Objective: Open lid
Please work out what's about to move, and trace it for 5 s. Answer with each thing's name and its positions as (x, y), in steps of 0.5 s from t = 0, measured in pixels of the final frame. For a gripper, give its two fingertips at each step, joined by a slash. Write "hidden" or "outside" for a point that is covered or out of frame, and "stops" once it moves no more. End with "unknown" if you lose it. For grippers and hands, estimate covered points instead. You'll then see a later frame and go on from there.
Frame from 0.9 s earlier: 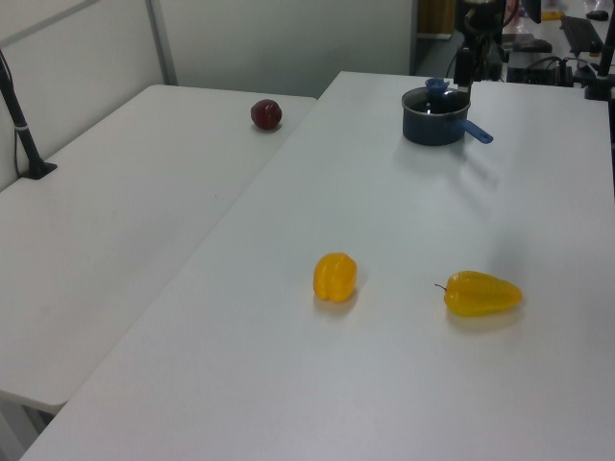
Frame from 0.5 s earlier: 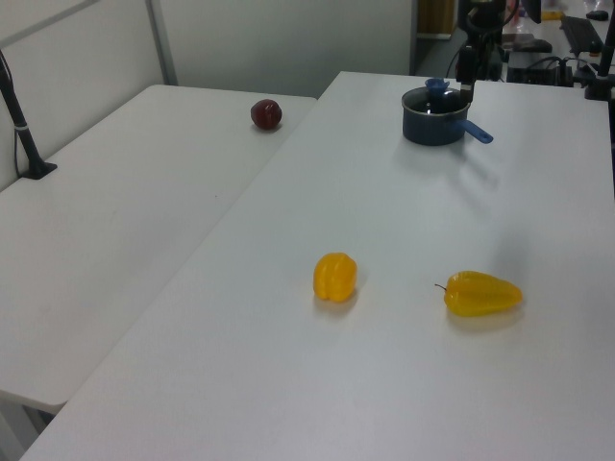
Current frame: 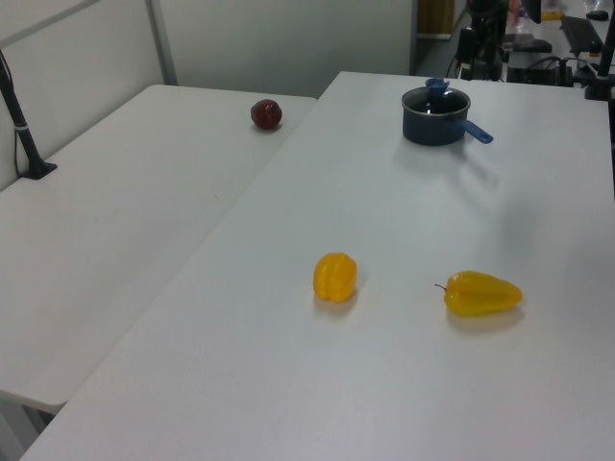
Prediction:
glass lid with blue knob: (436, 99) (436, 99) (436, 99) (436, 99) (437, 99) (436, 98) (428, 100) (408, 125) (389, 156) (371, 192) (359, 214)
robot gripper: (465, 81)/(479, 63) (452, 77)/(465, 61) (441, 80)/(454, 64) (437, 90)/(451, 74) (430, 94)/(445, 80) (431, 92)/(440, 83) (423, 91)/(432, 83) (402, 114)/(410, 105) (382, 146)/(391, 135) (365, 184)/(372, 171) (355, 206)/(363, 191)

